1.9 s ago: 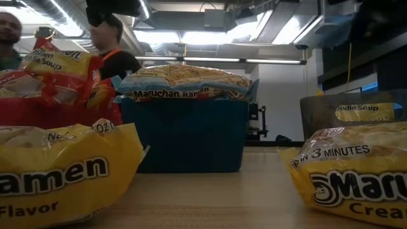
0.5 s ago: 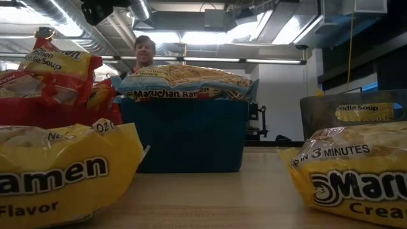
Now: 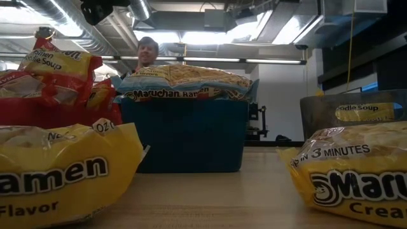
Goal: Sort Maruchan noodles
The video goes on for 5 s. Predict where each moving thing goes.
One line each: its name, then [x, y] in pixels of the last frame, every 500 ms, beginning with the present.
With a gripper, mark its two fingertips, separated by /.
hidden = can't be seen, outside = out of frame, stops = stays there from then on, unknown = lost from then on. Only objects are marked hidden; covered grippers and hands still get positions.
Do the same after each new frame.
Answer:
yellow ramen packet: hidden hidden hidden hidden hidden hidden [403, 27] [359, 22] [368, 40] [376, 57] [380, 71]
robot's left gripper: [128, 3]/outside [128, 3]/outside [126, 6]/outside [127, 6]/outside [127, 6]/outside [126, 8]/outside [123, 13]/[120, 5] stops
robot's right gripper: outside outside outside outside outside outside outside outside outside [363, 26]/[363, 26] [371, 46]/[371, 46]

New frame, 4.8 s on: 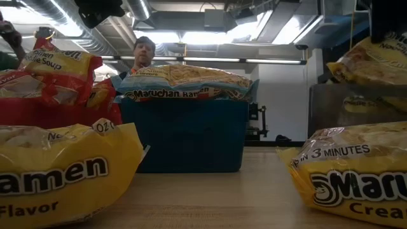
yellow ramen packet: [382, 67] [378, 77] [376, 85] [377, 91] [378, 96] [378, 101] [376, 101] [376, 101] [382, 102] [388, 108] [390, 112]
gray plastic bin: [368, 126] [368, 128] [369, 129] [371, 130] [373, 130] [373, 130] [373, 130] [373, 130] [373, 130] [377, 130] [378, 130]
robot's right gripper: [379, 42]/[379, 42] [365, 52]/[365, 52] [369, 58]/[369, 58] [364, 72]/[364, 72] [361, 77]/[361, 77] [358, 81]/[354, 80] [343, 58]/[339, 59] [322, 77]/[321, 77] [330, 98]/[329, 98] [349, 112]/[349, 111] [333, 98]/[333, 98]

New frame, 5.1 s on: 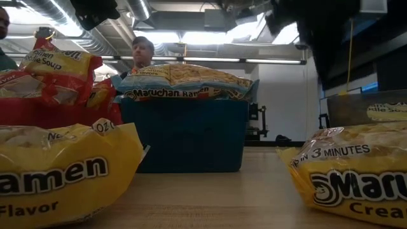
yellow ramen packet: [390, 113] [390, 113] [390, 113] [390, 113] [390, 113] [390, 113] [390, 113] [391, 107] [392, 101] [393, 97] [396, 107]
yellow creamy chicken ramen packet: [359, 174] [359, 174] [359, 174] [359, 174] [359, 174] [359, 174] [359, 174] [357, 174] [355, 173] [354, 163] [355, 113]
gray plastic bin: [378, 130] [378, 130] [378, 130] [378, 130] [378, 130] [378, 130] [378, 130] [380, 130] [383, 131] [386, 131] [387, 131]
robot's left gripper: [118, 16]/[115, 8] [118, 16]/[115, 7] [118, 16]/[115, 8] [119, 16]/[117, 8] [120, 26]/[118, 19] stops
robot's right gripper: [326, 83]/[326, 83] outside outside outside outside outside outside outside outside outside outside

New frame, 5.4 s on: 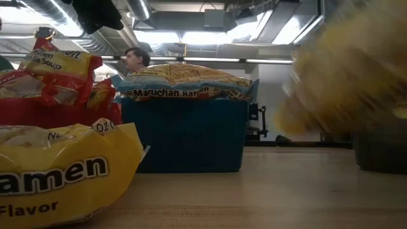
yellow creamy chicken ramen packet: [356, 73] [373, 52] [381, 43] [385, 49] [399, 84] [396, 77] [397, 92] [402, 111] stops

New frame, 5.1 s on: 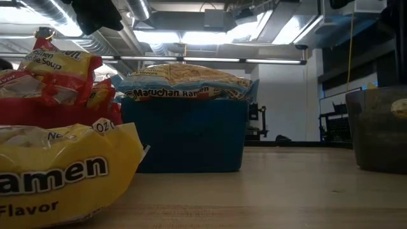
yellow ramen packet: [397, 114] hidden hidden [357, 114] [332, 114] [325, 114] stops
gray plastic bin: [388, 130] [385, 130] [384, 130] [378, 130] [364, 131] [359, 131] stops
robot's left gripper: [122, 28]/[120, 21] [121, 28]/[120, 21] [121, 28]/[120, 21] [121, 28]/[120, 21] [121, 28]/[120, 21] [121, 28]/[120, 21] [121, 28]/[120, 21] [110, 27]/[108, 19] outside outside outside
robot's right gripper: outside [389, 95]/[389, 97] [395, 96]/[395, 96] [402, 98]/[401, 98] [398, 99]/[398, 99] [399, 98]/[395, 99] [377, 5]/[347, 31] outside/[209, 37] outside [74, 78]/[121, 112] [58, 26]/[104, 63]

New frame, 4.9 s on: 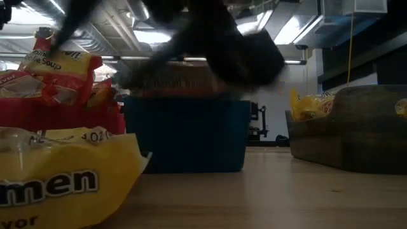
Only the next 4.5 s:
yellow ramen packet: [57, 179] [57, 179] [57, 179] [57, 179] [54, 181] [51, 183] [48, 179] [29, 80] [54, 25] [181, 3]
light blue ramen packet: [188, 80] [209, 77] stops
robot's right gripper: [64, 74]/[112, 109] outside outside [32, 123]/[132, 166] [69, 128]/[136, 157] [62, 146]/[135, 174] [72, 151]/[79, 154] outside outside outside

